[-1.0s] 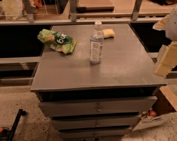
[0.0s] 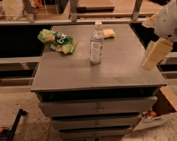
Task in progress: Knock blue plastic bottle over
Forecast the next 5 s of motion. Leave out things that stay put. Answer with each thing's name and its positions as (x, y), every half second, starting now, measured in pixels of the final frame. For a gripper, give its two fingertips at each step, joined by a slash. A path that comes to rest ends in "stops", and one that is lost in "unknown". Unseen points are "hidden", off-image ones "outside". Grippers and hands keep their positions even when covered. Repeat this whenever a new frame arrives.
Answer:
clear plastic bottle with white cap: (97, 45) (97, 45) (97, 45) (97, 45) (97, 45) (97, 45) (97, 44) (99, 42) (101, 36) (104, 39) (108, 50)
robot gripper with yellow fingers: (144, 69)/(142, 24) (126, 61)/(127, 23) (111, 56)/(116, 24) (103, 54)/(108, 28) (98, 53)/(102, 31) (92, 49)/(97, 34) (92, 46)/(96, 36) (94, 43)/(96, 35) (95, 39)/(97, 30) (96, 44)/(97, 33) (102, 57)/(101, 46)

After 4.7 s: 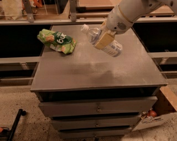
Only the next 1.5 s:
clear plastic bottle with white cap: (103, 42) (110, 54) (116, 63) (116, 63)
robot gripper with yellow fingers: (95, 47)/(96, 36) (105, 62)/(104, 51) (112, 72)/(110, 60) (112, 73)/(110, 58)

